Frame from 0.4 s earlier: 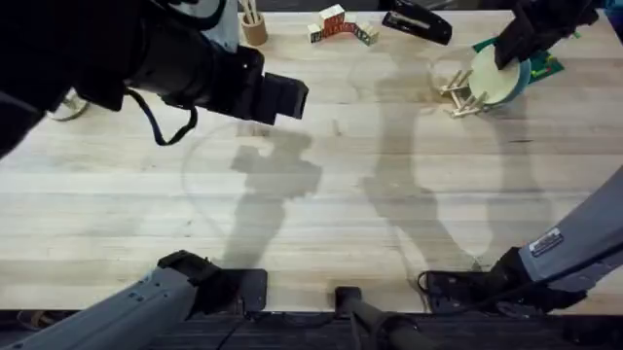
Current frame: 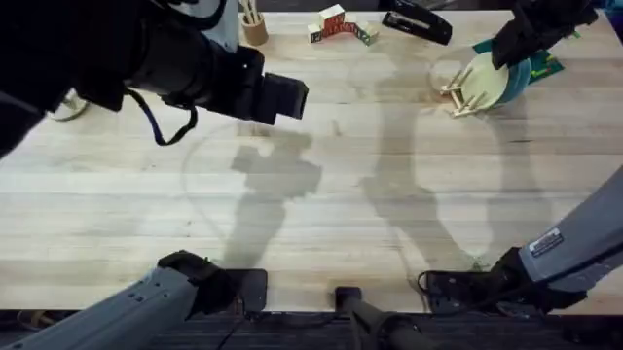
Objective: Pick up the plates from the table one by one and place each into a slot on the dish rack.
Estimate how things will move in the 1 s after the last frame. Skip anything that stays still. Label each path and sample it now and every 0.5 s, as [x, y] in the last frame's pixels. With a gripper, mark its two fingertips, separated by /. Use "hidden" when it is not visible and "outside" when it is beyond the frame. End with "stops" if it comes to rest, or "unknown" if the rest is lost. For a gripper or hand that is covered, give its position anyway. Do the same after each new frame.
robot's right gripper: [500, 65]/[507, 63] [508, 50]/[517, 48] [513, 35]/[582, 10]

